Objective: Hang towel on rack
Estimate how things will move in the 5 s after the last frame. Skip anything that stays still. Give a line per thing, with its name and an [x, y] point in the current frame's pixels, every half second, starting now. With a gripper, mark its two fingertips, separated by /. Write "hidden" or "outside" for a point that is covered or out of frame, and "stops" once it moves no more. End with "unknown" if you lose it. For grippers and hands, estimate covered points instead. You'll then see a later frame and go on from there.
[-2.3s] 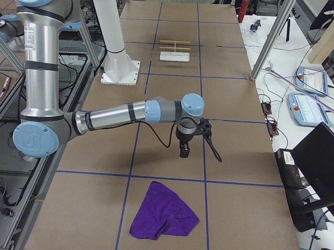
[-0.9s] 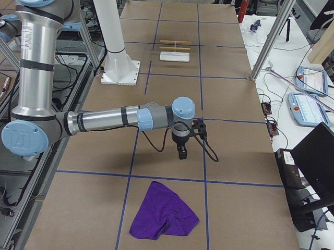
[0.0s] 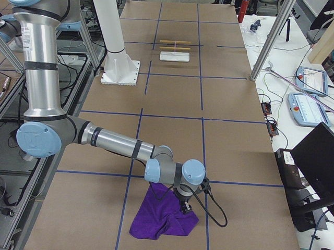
purple towel: [162, 214] [162, 214] [162, 214] [162, 214] [162, 214] [167, 203] [180, 177] [192, 151] [190, 116] [185, 79] [182, 67]
right gripper: [187, 213]/[185, 208] [179, 223]/[177, 218] [171, 234]/[170, 229] [170, 237]/[169, 232] [171, 237]/[170, 233] [177, 222]/[176, 220] [188, 186]/[187, 184] [199, 150]/[199, 148] [195, 111]/[195, 109] [188, 71]/[187, 69] [184, 59]/[184, 57]

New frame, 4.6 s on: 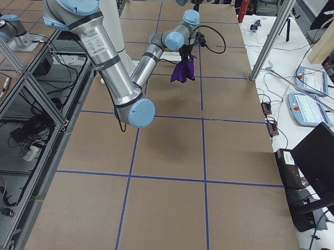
purple towel: [184, 70] [182, 66] [180, 62] [179, 59] [178, 58] [177, 57] [177, 59] [177, 62] [177, 63] [178, 58] [178, 53]
right gripper: [186, 62]/[186, 60] [183, 58]/[183, 56] [181, 54]/[181, 52] [179, 50]/[179, 48] [178, 49]/[178, 47] [177, 49]/[177, 47] [178, 52]/[178, 50] [180, 60]/[180, 57] [182, 66]/[182, 63] [184, 70]/[184, 67] [185, 74]/[186, 71]
left gripper: [194, 16]/[198, 16] [191, 23]/[195, 23] [188, 31]/[192, 31] [186, 38]/[189, 38] [185, 40]/[188, 40] [183, 43]/[186, 42] [181, 45]/[183, 44] [178, 47]/[181, 46] [176, 46]/[179, 46] [177, 36]/[180, 36] [177, 25]/[181, 25]

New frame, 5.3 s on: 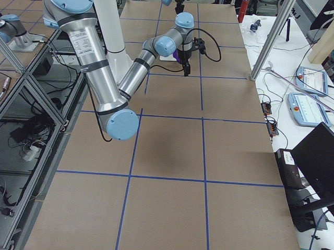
right gripper: [186, 76]/[187, 73] [191, 86]/[193, 83] [195, 95]/[198, 93] [193, 126]/[195, 123] [192, 158]/[192, 154] [191, 171]/[191, 167] [190, 172]/[190, 168] [189, 172]/[189, 168] [189, 171]/[190, 166] [190, 169]/[191, 165] [190, 168]/[191, 164]

